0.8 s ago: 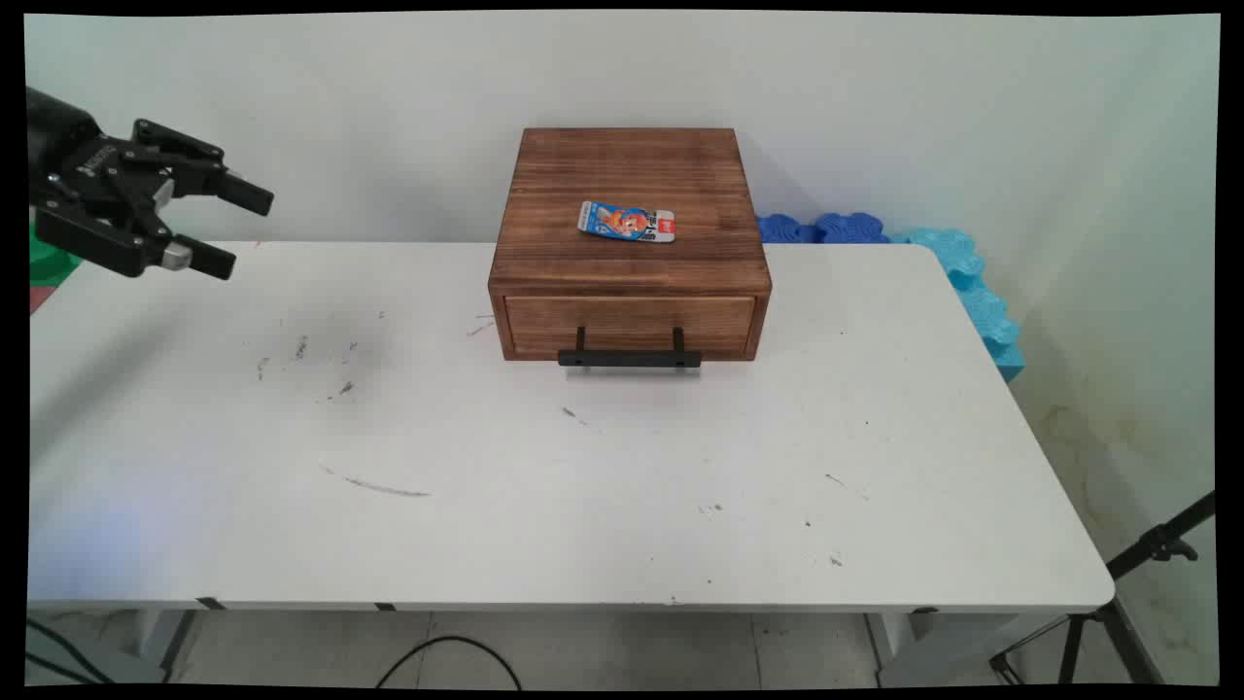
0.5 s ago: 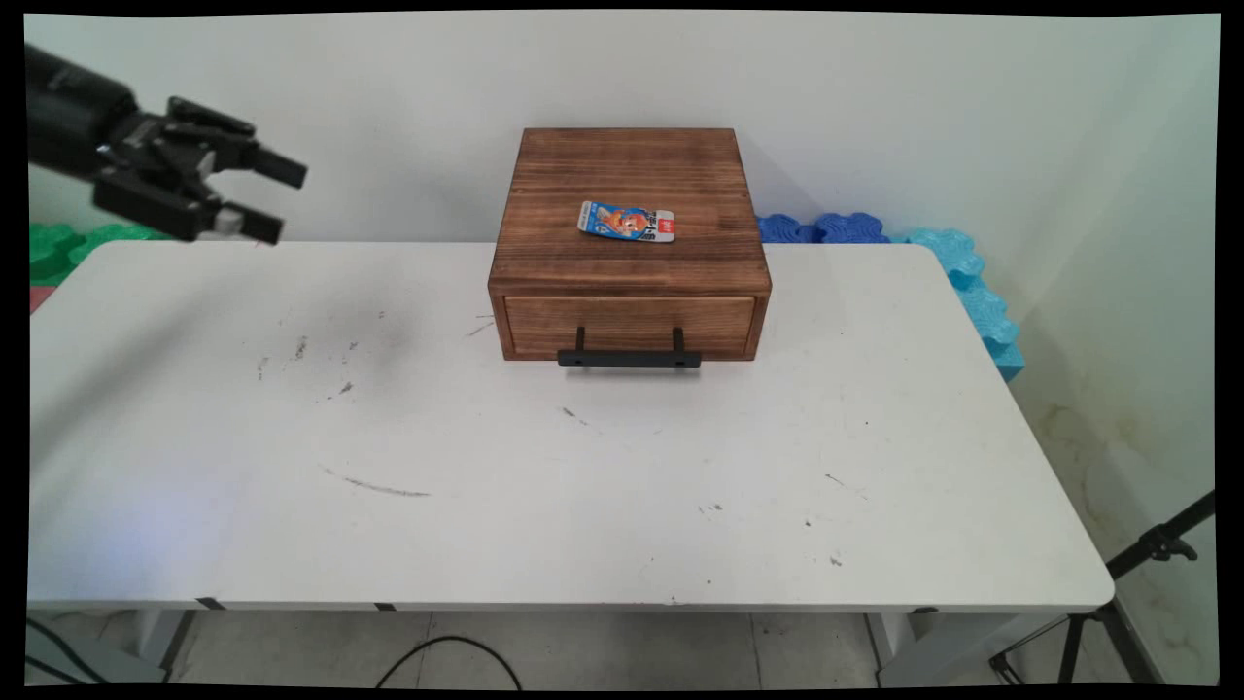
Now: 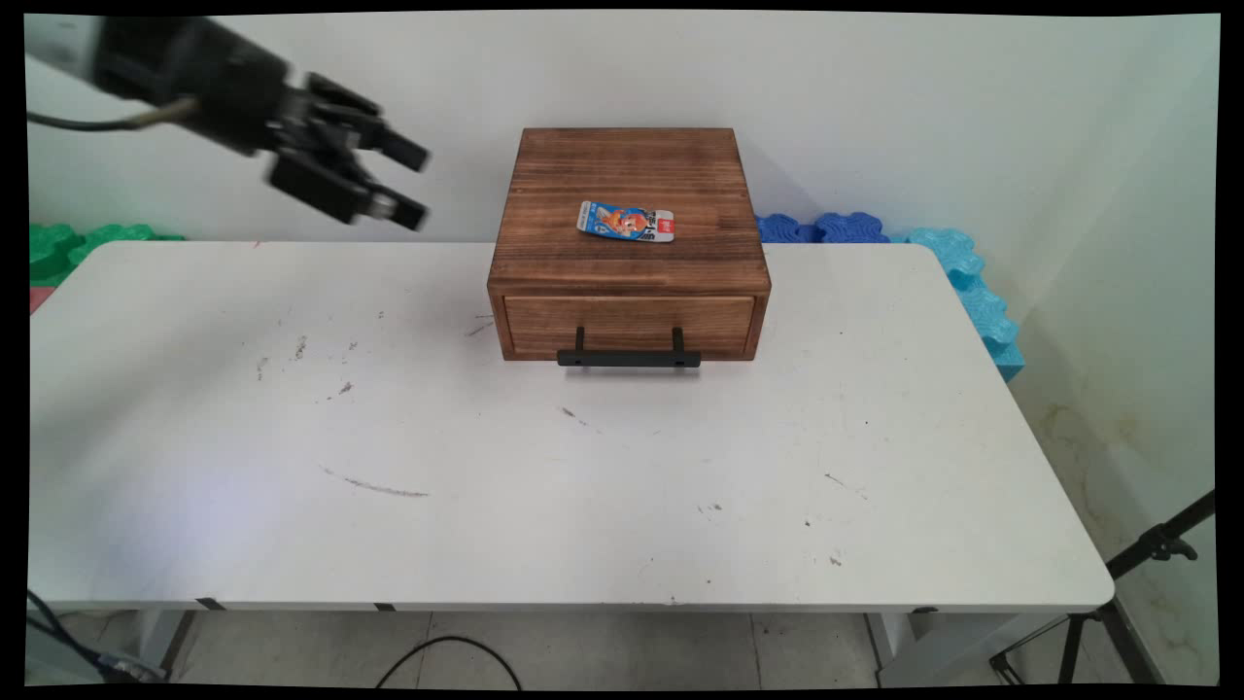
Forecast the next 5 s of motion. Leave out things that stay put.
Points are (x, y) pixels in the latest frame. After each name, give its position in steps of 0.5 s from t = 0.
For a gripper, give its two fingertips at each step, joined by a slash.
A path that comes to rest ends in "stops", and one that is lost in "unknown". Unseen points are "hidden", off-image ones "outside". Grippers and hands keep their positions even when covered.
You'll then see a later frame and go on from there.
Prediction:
wooden drawer with black handle: (630, 325) (630, 325) (630, 325) (630, 325) (630, 327) (630, 331) (630, 339) (631, 354) (632, 369) (633, 387) (635, 404)
blue cardboard box: hidden hidden hidden hidden hidden hidden hidden hidden (647, 317) (647, 339) (648, 359)
orange and green snack packet: hidden hidden hidden hidden hidden hidden hidden hidden (647, 348) (649, 374) (650, 399)
black robot gripper: (424, 159)/(420, 218) (524, 201)/(531, 265) (564, 256)/(569, 319) (599, 312)/(602, 374) (614, 340)/(617, 404) (622, 361)/(627, 427) (628, 387)/(633, 457) (627, 420)/(633, 495) (626, 453)/(632, 533) (621, 487)/(624, 569) (620, 518)/(622, 604)

